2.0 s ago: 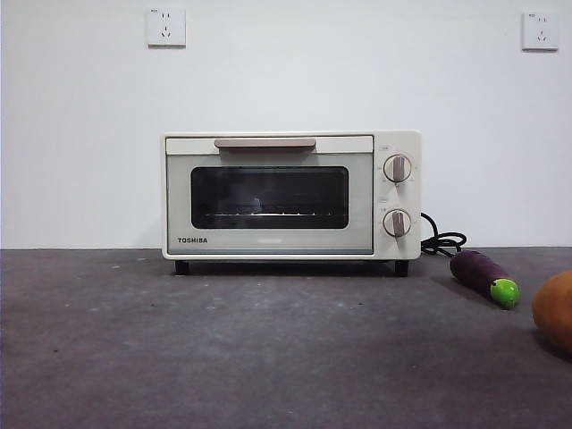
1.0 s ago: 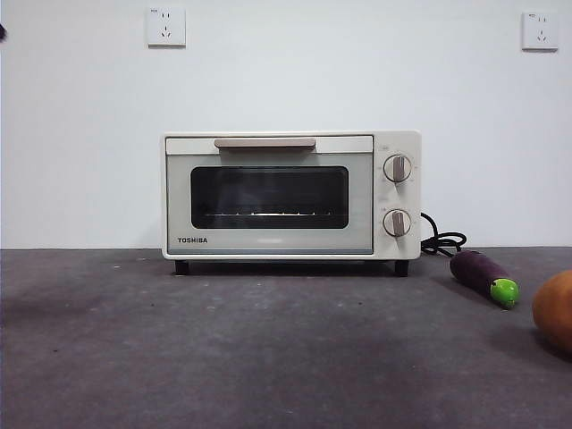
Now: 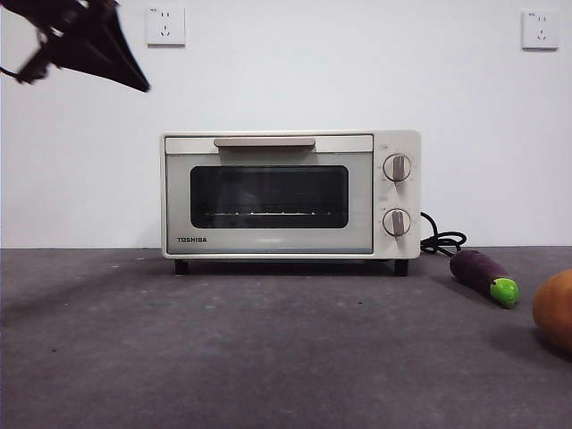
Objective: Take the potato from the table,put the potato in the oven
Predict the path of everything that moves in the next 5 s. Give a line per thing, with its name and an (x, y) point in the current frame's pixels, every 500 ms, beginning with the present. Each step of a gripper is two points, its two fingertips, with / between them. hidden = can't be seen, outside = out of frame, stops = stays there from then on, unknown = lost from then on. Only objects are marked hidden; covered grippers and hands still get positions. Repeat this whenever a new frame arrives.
oven door with glass window: (269, 194) (269, 194) (269, 194) (268, 195) (265, 203) (262, 231) (261, 247) (260, 257) stops
left gripper: (146, 91)/(150, 87) (210, 114)/(214, 110) (228, 138)/(233, 135) (227, 142)/(232, 140) (219, 167)/(225, 166) (213, 233)/(221, 232) (209, 243)/(216, 242) (219, 215)/(226, 214) (230, 184)/(238, 184) outside outside
right gripper: outside outside outside outside outside outside outside outside outside (556, 167)/(570, 172) (539, 244)/(570, 248)

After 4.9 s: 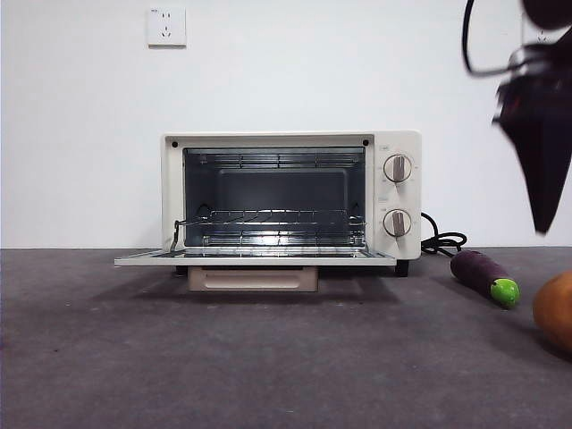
brown potato: (568, 312) (568, 312) (549, 301) (370, 177) (288, 164) (274, 179) (274, 192) (279, 192) (278, 191) (276, 195) (264, 198)
right gripper: (541, 234)/(570, 238) (525, 314)/(570, 317) (506, 302)/(564, 309) (334, 162)/(405, 184) (260, 156)/(313, 176) (251, 174)/(297, 189) (251, 189)/(297, 201) (256, 189)/(301, 201) (255, 188)/(300, 201) (249, 185)/(305, 202) (240, 183)/(304, 204)

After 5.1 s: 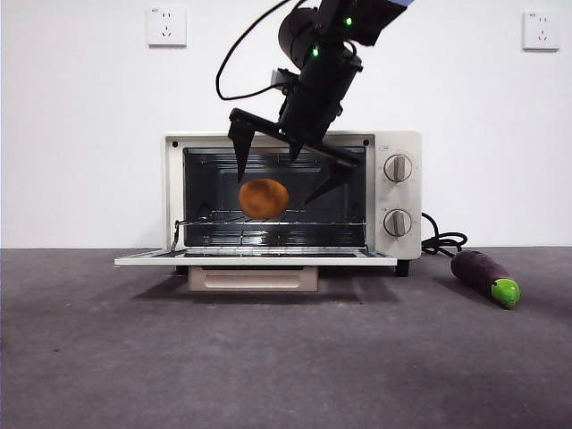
oven door with glass window: (260, 259) (260, 259) (260, 259) (260, 259) (260, 259) (260, 259) (260, 259) (260, 259) (261, 258) (262, 256) (270, 240)
left gripper: outside outside outside outside (30, 53)/(40, 49) (50, 182)/(58, 177) (71, 260)/(78, 256) (101, 268)/(107, 263) (115, 273)/(121, 268) (117, 279)/(124, 275) (136, 263)/(141, 259)
right gripper: (239, 183)/(304, 205) (249, 168)/(318, 183) (263, 58)/(290, 64) outside outside outside outside outside outside outside outside

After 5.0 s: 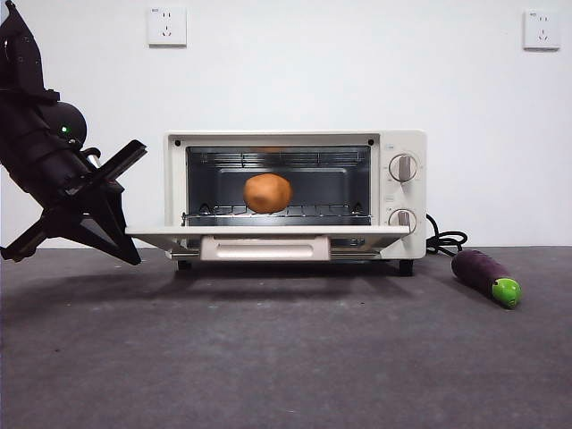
oven door with glass window: (270, 241) (271, 214) (273, 195) stops
left gripper: (135, 265)/(140, 260) (151, 226)/(156, 222) (180, 172)/(184, 167) (182, 151)/(186, 147) (157, 81)/(161, 76) outside outside outside outside outside outside

